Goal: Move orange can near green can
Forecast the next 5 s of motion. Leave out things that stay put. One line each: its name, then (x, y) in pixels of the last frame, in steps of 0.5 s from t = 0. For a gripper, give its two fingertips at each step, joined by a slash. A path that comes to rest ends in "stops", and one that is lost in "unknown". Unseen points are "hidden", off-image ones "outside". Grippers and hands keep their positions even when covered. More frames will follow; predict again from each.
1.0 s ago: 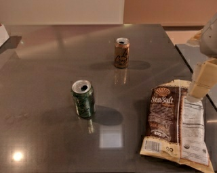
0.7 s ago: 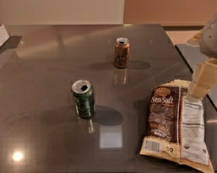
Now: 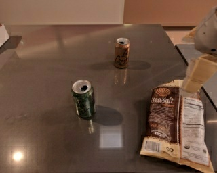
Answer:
robot gripper: (186, 94)/(183, 40) (171, 86)/(172, 36) (157, 78)/(160, 34) (144, 73)/(150, 34) (132, 68)/(140, 33) (125, 64)/(135, 34) (120, 61)/(132, 34) (119, 58)/(129, 36) (118, 54)/(125, 41) (119, 53)/(126, 40) (122, 56)/(129, 41)

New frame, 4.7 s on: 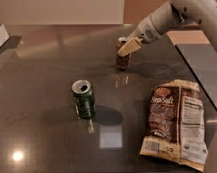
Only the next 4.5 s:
orange can: (123, 53) (126, 57) (127, 64) (126, 72) (126, 77) (122, 82) (117, 86) (113, 90) (110, 91) (109, 92)
robot gripper: (120, 53)/(127, 40) (123, 58)/(129, 42) (125, 66)/(130, 48) (126, 75)/(129, 55) (126, 80)/(127, 58) (122, 85)/(122, 63) (118, 90)/(117, 67) (113, 94)/(111, 71) (110, 96)/(108, 72) (109, 97)/(107, 73)

